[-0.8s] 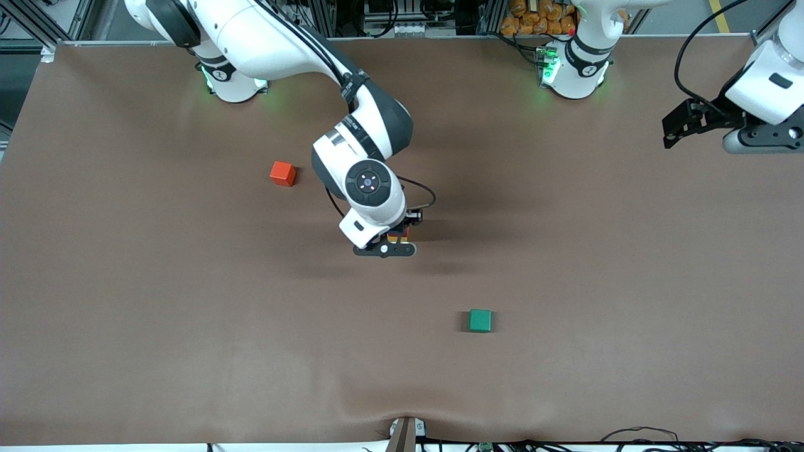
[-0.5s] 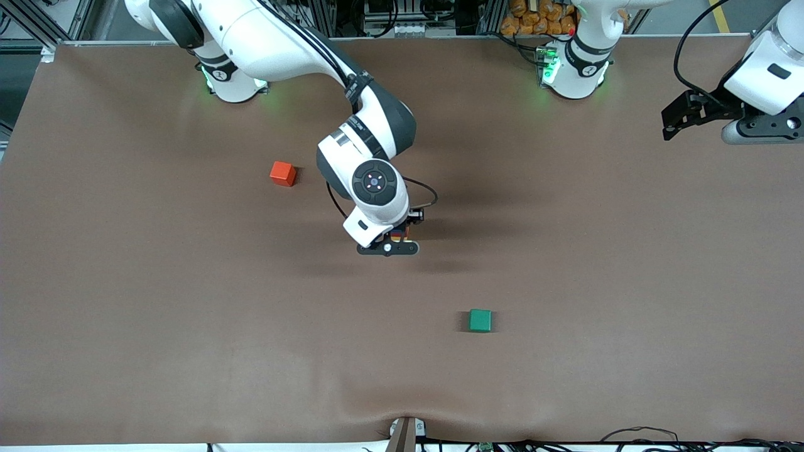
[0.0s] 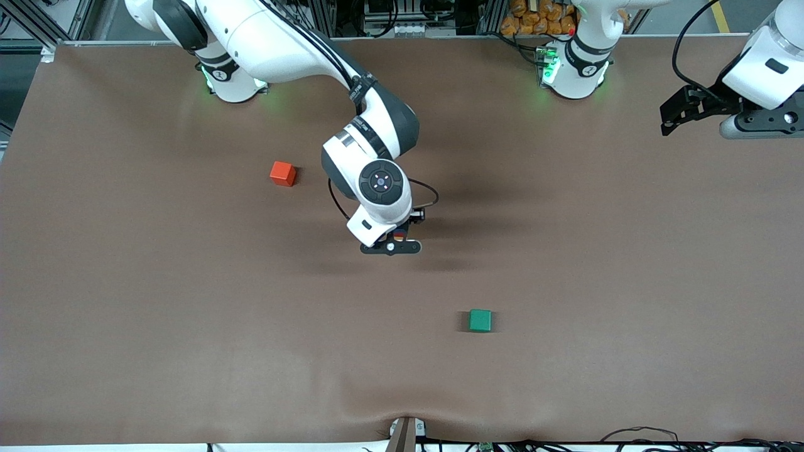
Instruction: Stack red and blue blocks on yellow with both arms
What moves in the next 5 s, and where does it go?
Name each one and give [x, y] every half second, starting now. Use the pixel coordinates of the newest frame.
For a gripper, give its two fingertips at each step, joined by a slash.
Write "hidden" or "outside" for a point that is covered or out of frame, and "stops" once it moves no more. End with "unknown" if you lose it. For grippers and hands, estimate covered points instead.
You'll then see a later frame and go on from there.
robot's right gripper: [385, 223]/[406, 222] [387, 221]/[408, 220] [379, 221]/[414, 220] [377, 224]/[413, 223] [356, 220]/[394, 223] [303, 211]/[344, 218] [215, 198]/[258, 213] [109, 202]/[155, 213] [14, 179]/[67, 187] [21, 165]/[73, 173] [38, 161]/[88, 167]

